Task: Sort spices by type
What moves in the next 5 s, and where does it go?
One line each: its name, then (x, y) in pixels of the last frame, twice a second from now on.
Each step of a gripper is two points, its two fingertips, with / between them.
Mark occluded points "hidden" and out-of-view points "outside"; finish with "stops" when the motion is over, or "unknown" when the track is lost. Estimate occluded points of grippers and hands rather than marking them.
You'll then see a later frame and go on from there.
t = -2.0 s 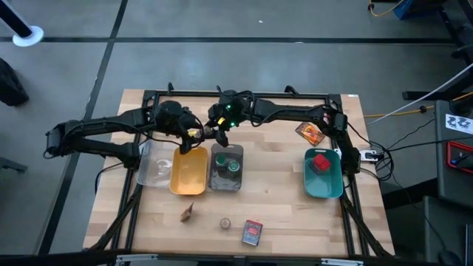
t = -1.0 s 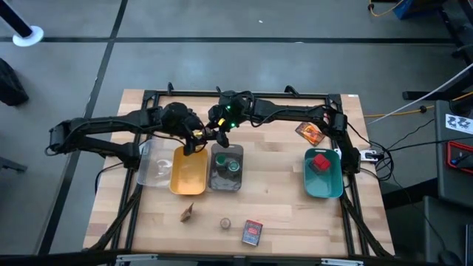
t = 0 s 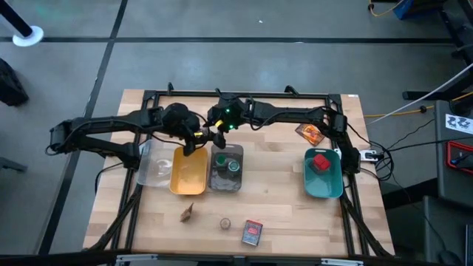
small beige spice jar: (205, 134) (197, 143) (197, 148) (197, 154) (197, 157) (197, 157) (197, 158) (197, 158) hidden hidden hidden
robot's left gripper: (204, 134)/(205, 141) (194, 144)/(195, 151) (197, 157)/(197, 164) (198, 159)/(198, 166) (197, 160)/(197, 167) (197, 160)/(197, 168) (198, 160)/(198, 167) (200, 159)/(199, 167) (204, 159)/(203, 168) stops
robot's right gripper: (202, 138)/(204, 126) (211, 134)/(213, 123) (207, 147)/(210, 135) (202, 152)/(205, 140) (204, 159)/(206, 147) (203, 161)/(204, 153) (201, 157)/(201, 157) (200, 157)/(200, 156) (199, 158)/(199, 158) (200, 162)/(200, 162) (199, 162)/(199, 162)

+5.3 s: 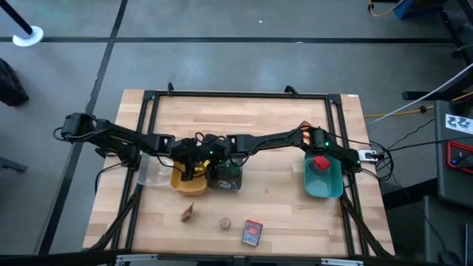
robot's left gripper: (204, 160)/(203, 171) (203, 159)/(202, 170) (204, 155)/(202, 167) (211, 158)/(209, 170) (209, 187)/(202, 200) (187, 206)/(184, 217) (181, 205)/(185, 212) (183, 207)/(188, 214) (184, 208)/(190, 214) (184, 210)/(187, 215) (182, 213)/(182, 213)
robot's right gripper: (199, 162)/(199, 162) (200, 161)/(200, 161) (201, 156)/(201, 156) (226, 150)/(226, 150) (252, 172)/(252, 172) (250, 189)/(250, 189) stops

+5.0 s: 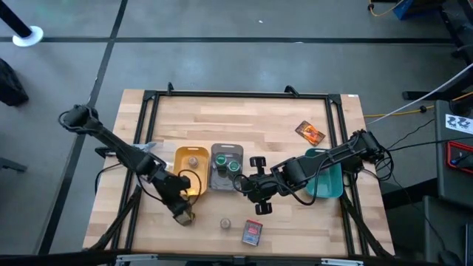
brown spice packet: (186, 216) (177, 202) (177, 203) (177, 203) (177, 201) (180, 203) (183, 206) (184, 208) (184, 208) (184, 208) hidden
robot's left gripper: (182, 213)/(182, 213) (176, 201)/(176, 201) (175, 201)/(175, 201) (174, 197)/(177, 202) (178, 197)/(179, 201) (178, 201)/(178, 201) (178, 202)/(178, 202) (175, 203)/(176, 209) (175, 204)/(176, 213) (178, 205)/(180, 214) (182, 202)/(184, 211)

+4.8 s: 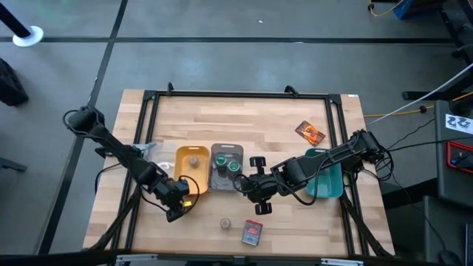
brown spice packet: hidden hidden (186, 208) (178, 196) (163, 168) (157, 155) hidden hidden hidden hidden hidden
robot's left gripper: (180, 204)/(182, 213) (183, 203)/(184, 208) (182, 208)/(182, 209) (175, 201)/(176, 201) (155, 162)/(155, 162) (157, 155)/(157, 155) (159, 153)/(160, 154) (158, 158)/(158, 159) (158, 157)/(158, 157) (163, 156)/(164, 157) (169, 156)/(170, 157)

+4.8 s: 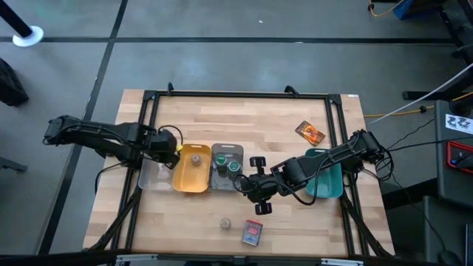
robot's left gripper: (169, 156)/(169, 157) (170, 157)/(171, 159) (167, 162)/(171, 168) (154, 159)/(158, 165) (161, 153)/(164, 159) (170, 156)/(170, 164) (171, 160)/(171, 167) (171, 161)/(171, 168) (171, 161)/(171, 168) (171, 161)/(171, 168) (180, 158)/(179, 167)
robot's right gripper: (247, 187)/(247, 187) (247, 187)/(247, 187) (247, 187)/(247, 187) (242, 193)/(242, 193) (230, 209)/(229, 201) (225, 222)/(222, 208) (228, 229)/(223, 216) (226, 232)/(221, 219) (226, 231)/(222, 221) (222, 232)/(217, 222) (203, 208)/(198, 198)

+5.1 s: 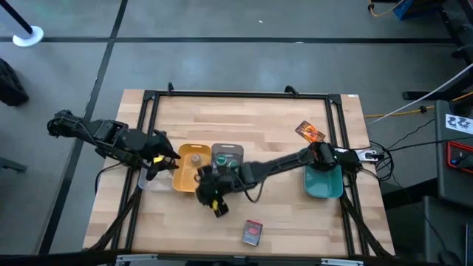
robot's left gripper: (181, 158)/(179, 167) (180, 158)/(179, 167) (180, 158)/(179, 167) (180, 158)/(179, 167) (180, 158)/(179, 167) (179, 153)/(178, 162) (174, 136)/(174, 145) (174, 136)/(174, 145) (174, 137)/(175, 146) (187, 148)/(186, 157) (210, 177)/(207, 187)
robot's right gripper: (200, 199)/(196, 188) (194, 175)/(192, 165) (194, 179)/(191, 170) (195, 182)/(192, 173) (194, 182)/(192, 172) (193, 180)/(192, 170) (192, 178)/(192, 165) (192, 178)/(192, 164) (193, 172)/(193, 156) (228, 193)/(226, 177) (243, 225)/(242, 208)

